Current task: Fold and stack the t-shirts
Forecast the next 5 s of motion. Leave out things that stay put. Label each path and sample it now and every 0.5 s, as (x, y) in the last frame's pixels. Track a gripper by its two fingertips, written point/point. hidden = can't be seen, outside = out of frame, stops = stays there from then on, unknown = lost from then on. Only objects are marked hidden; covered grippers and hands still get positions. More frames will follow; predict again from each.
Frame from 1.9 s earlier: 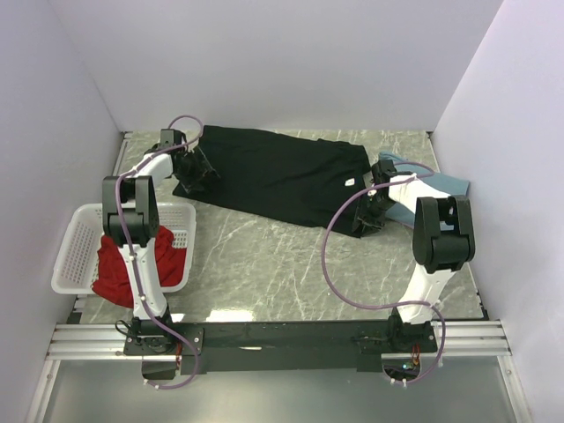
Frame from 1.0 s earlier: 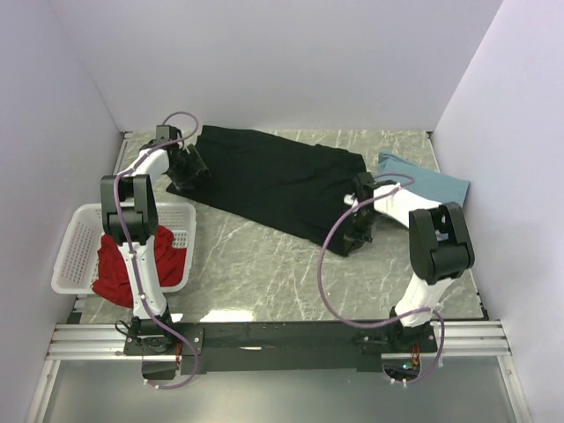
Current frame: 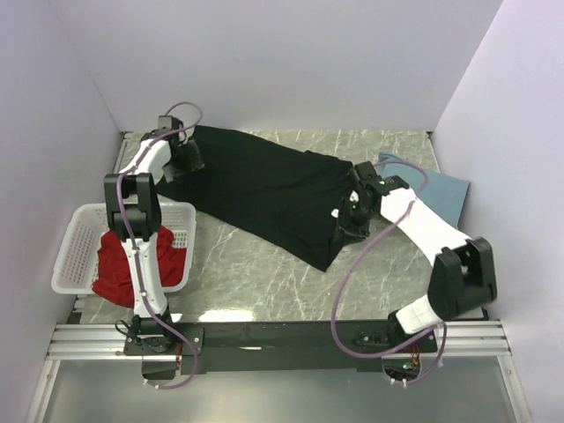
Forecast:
black t-shirt: (267, 189) (267, 189) (267, 189) (267, 189) (267, 189) (267, 189) (267, 189) (267, 189) (267, 190) (265, 195) (263, 207)
robot's left gripper: (183, 182)/(203, 174) (226, 186)/(246, 179) (252, 213)/(271, 207) (251, 220)/(270, 214) (251, 220)/(270, 214) (251, 221)/(270, 214) (251, 221)/(270, 215) (256, 193)/(275, 186) (216, 199)/(234, 188) (211, 200)/(230, 191) (208, 211)/(228, 203)
robot's right gripper: (333, 240)/(343, 244) (337, 216)/(343, 219) (338, 215)/(341, 216) (331, 219)/(337, 221) (333, 221)/(333, 221) (336, 214)/(336, 214) (335, 208)/(339, 209) (329, 196)/(338, 198) (309, 217)/(317, 219) (309, 231)/(317, 233) (308, 252)/(316, 254)

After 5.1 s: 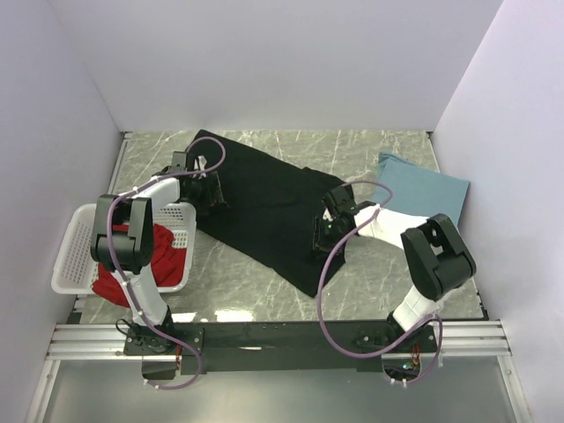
black t-shirt: (263, 210) (269, 223) (277, 234) (281, 237) (281, 237) (281, 237) (281, 237) (280, 238) stops
robot's left gripper: (209, 214)/(228, 206) (218, 223)/(238, 218) (225, 237)/(245, 232) (226, 175)/(246, 168) (221, 160)/(236, 152) (225, 167)/(239, 156) (216, 174)/(230, 162) (214, 175)/(230, 164) (209, 179)/(226, 169) (206, 183)/(223, 172) (206, 183)/(223, 172)
robot's right gripper: (309, 257)/(317, 260) (316, 272)/(324, 275) (330, 289)/(339, 292) (336, 225)/(347, 230) (352, 190)/(359, 193) (351, 194)/(359, 196) (348, 207)/(354, 209) (349, 201)/(349, 201) (327, 239)/(330, 239) (327, 204)/(336, 206) (328, 190)/(337, 193)

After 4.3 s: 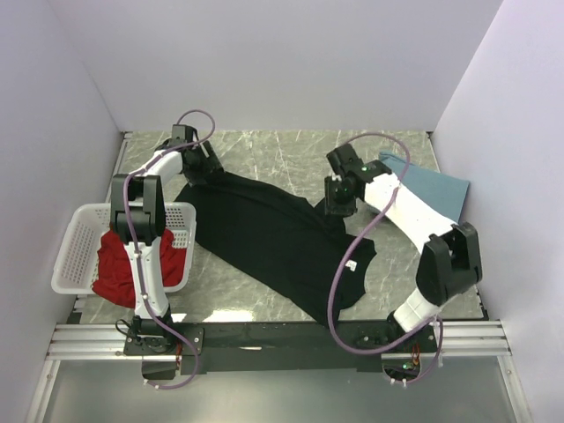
black t-shirt: (278, 241) (278, 241) (278, 241) (278, 240) (279, 236) (279, 236) (279, 236) (279, 236) (281, 234) (287, 225) (287, 224)
robot's left gripper: (207, 183)/(223, 172) (206, 183)/(223, 172) (206, 183)/(223, 171) (205, 181)/(223, 170) (201, 152)/(217, 140) (197, 162)/(207, 155) (195, 161)/(205, 155) (204, 159)/(206, 158) (211, 157)/(211, 157) (227, 133)/(227, 133) (216, 149)/(216, 149)
robot's right gripper: (327, 217)/(335, 217) (332, 191)/(341, 194) (326, 196)/(333, 199) (329, 196)/(329, 196) (348, 172)/(348, 172) (353, 169)/(353, 169) (351, 170)/(351, 170) (351, 171)/(351, 171) (361, 170)/(361, 170) (377, 145)/(377, 145) (370, 168)/(370, 168)

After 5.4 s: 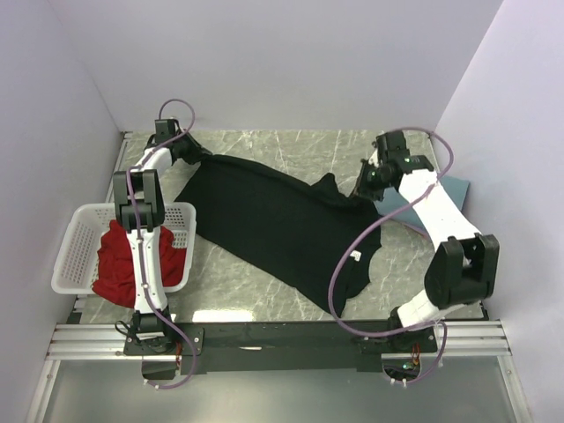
black t-shirt: (284, 227) (281, 233) (279, 236) stops
robot's left gripper: (211, 154)/(211, 154) (205, 151)/(205, 151) (198, 162)/(198, 162) (189, 166)/(189, 166) (188, 172)/(188, 172) (176, 182)/(189, 173) (201, 167)/(216, 158) (203, 184)/(217, 175) (204, 185)/(219, 176) (203, 185)/(217, 176) (204, 174)/(218, 165)
robot's right gripper: (350, 199)/(350, 199) (351, 230)/(351, 230) (346, 244)/(346, 244) (345, 246)/(345, 246) (344, 251)/(344, 251) (343, 261)/(352, 264) (310, 236)/(318, 235) (291, 258)/(300, 255) (301, 258)/(302, 258) (299, 251)/(307, 250) (339, 225)/(350, 228)

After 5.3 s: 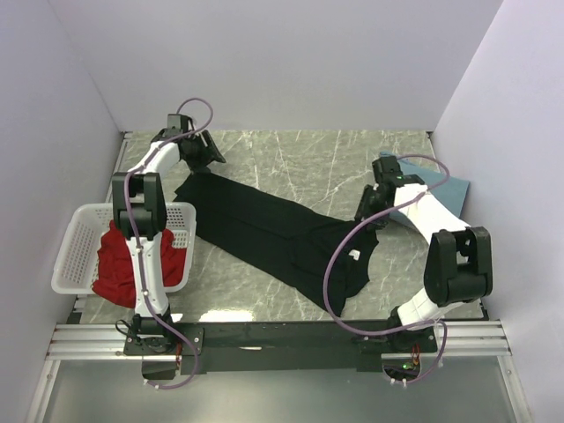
robot's left gripper: (210, 170)/(224, 161) (211, 172)/(224, 161) (211, 169)/(222, 157) (208, 169)/(219, 156) (209, 158)/(222, 146) (225, 159)/(239, 148) (265, 205)/(278, 202) (287, 242)/(298, 242) (285, 249)/(296, 250) (290, 248)/(300, 249) (294, 251)/(294, 251)
robot's right gripper: (356, 223)/(367, 228) (364, 222)/(373, 226) (368, 225)/(368, 225) (373, 230)/(373, 230) (375, 226)/(384, 231) (343, 224)/(349, 226) (338, 265)/(343, 266) (342, 272)/(347, 274) (343, 275)/(348, 278) stops

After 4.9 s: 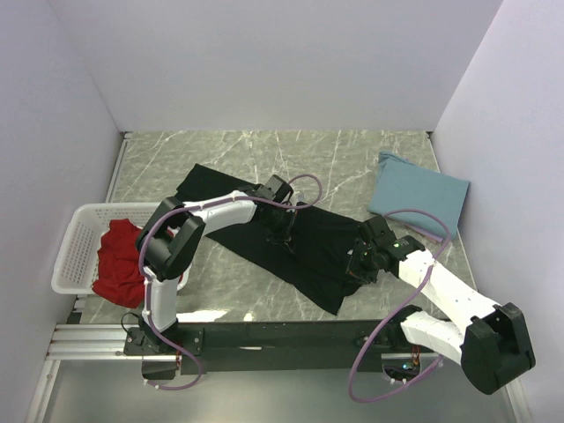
robot's left gripper: (294, 251)/(294, 251) (287, 244)/(287, 244) (284, 246)/(284, 246) (284, 246)/(284, 246) (284, 245)/(284, 245) (282, 247)/(282, 247) (282, 246)/(282, 246) (279, 247)/(279, 247) (268, 243)/(282, 244) (235, 200)/(250, 195) (217, 195)/(231, 188)
robot's right gripper: (343, 277)/(348, 279) (343, 276)/(348, 278) (332, 271)/(338, 274) (325, 273)/(331, 274) (328, 276)/(334, 277) (327, 279)/(327, 279) (327, 274)/(327, 274) (318, 282)/(318, 282) (311, 272)/(322, 274) (330, 231)/(340, 234) (333, 235)/(342, 237)

